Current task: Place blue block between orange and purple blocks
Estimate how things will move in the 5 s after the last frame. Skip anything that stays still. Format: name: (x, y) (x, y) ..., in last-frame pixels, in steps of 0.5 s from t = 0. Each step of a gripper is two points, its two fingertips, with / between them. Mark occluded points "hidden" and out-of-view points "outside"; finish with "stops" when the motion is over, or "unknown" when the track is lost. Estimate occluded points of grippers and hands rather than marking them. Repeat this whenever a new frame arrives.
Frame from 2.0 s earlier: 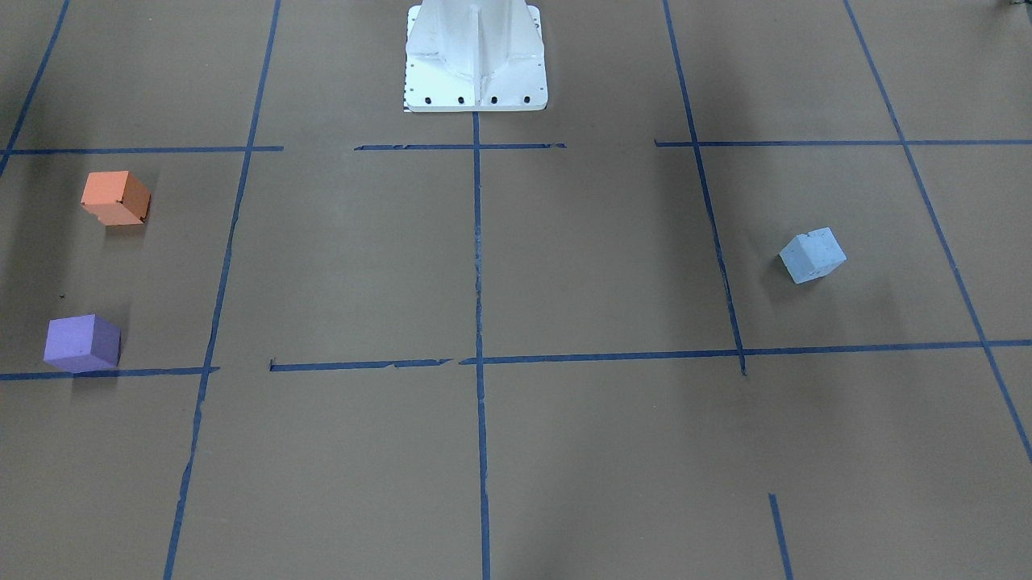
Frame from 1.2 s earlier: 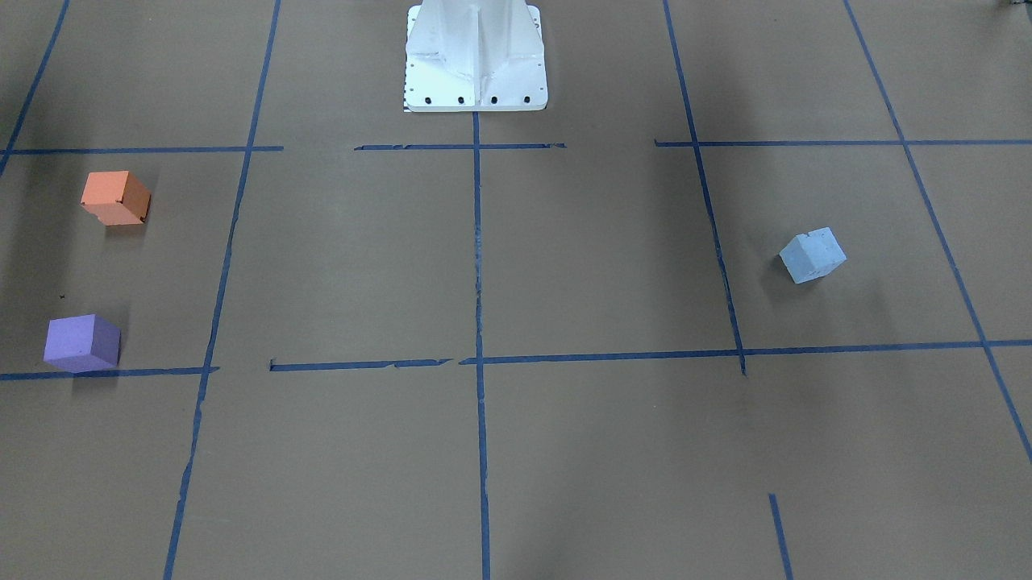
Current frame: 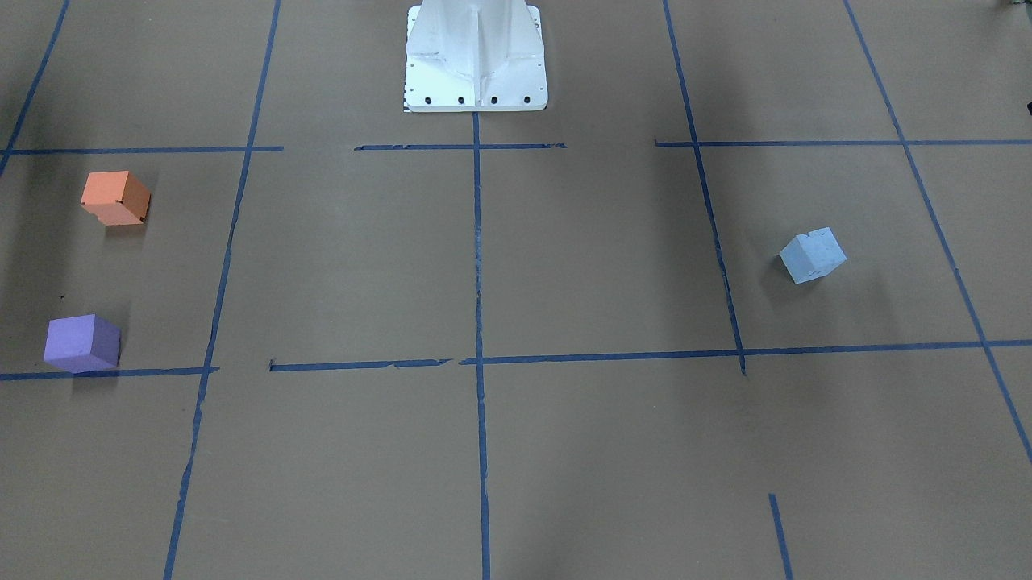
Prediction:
light blue block: (813, 255) (813, 255) (813, 255) (813, 255) (813, 255) (743, 259) (672, 263) (600, 267) (525, 266) (478, 266) (478, 267)
robot's left gripper: outside outside/(1003, 136) (938, 182)/(889, 190) (884, 228)/(834, 240) (860, 245)/(812, 258) (837, 252)/(791, 263) (774, 270)/(745, 275) (606, 266)/(572, 265) (501, 264)/(468, 262) (494, 272)/(460, 270) (499, 273)/(445, 270)

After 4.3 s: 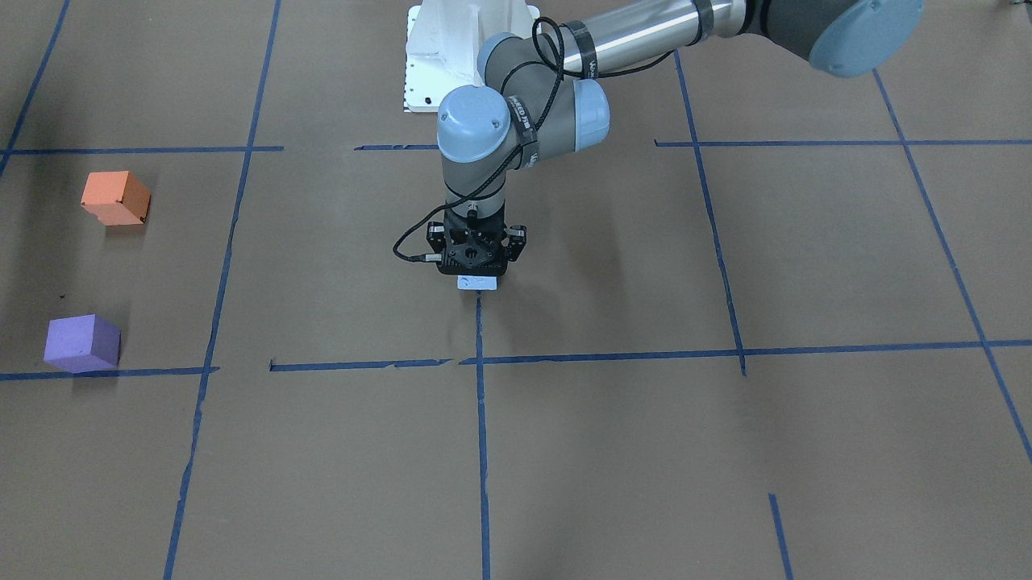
light blue block: (477, 266) (478, 266) (478, 267) (479, 267) (479, 267) (479, 267) (479, 267) (475, 269) (471, 271) (328, 263) (174, 251)
robot's left gripper: (494, 269)/(462, 267) (499, 272)/(453, 270) (502, 271)/(441, 267) (612, 218)/(546, 211) (750, 175)/(686, 163) (796, 161)/(732, 150) stops
robot's right gripper: outside outside outside (118, 221)/(50, 235) (350, 228)/(283, 232) (480, 256)/(420, 259) (502, 275)/(444, 278) (503, 276)/(447, 279) (491, 282)/(456, 285) (374, 271)/(338, 273) (182, 264)/(146, 265)

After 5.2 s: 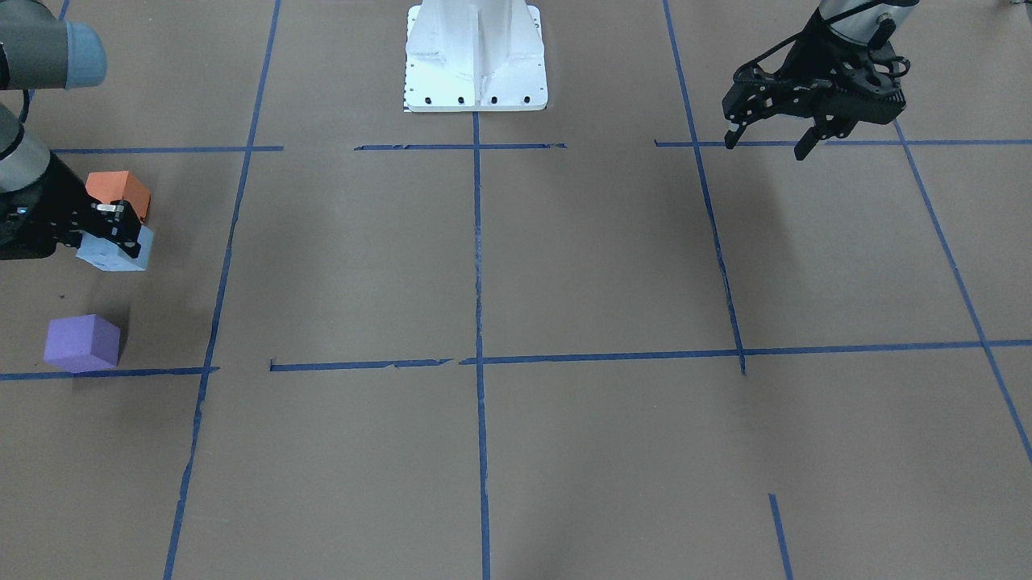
light blue block: (116, 245) (109, 252) (103, 259) (97, 266) (102, 267) stops
robot's left gripper: (795, 156)/(731, 146) (794, 157)/(730, 146) (794, 156)/(730, 146) (793, 156)/(729, 146) (792, 155)/(728, 145) (792, 155)/(728, 144) (791, 153)/(727, 143) (792, 156)/(728, 147) (846, 166)/(778, 153) outside/(963, 140) outside
robot's right gripper: (135, 254)/(99, 256) (106, 253)/(70, 253) (113, 272)/(78, 271) (116, 278)/(81, 278) (122, 279)/(86, 279) (124, 280)/(88, 280) (134, 274)/(73, 275) (101, 249)/(37, 251) outside outside outside

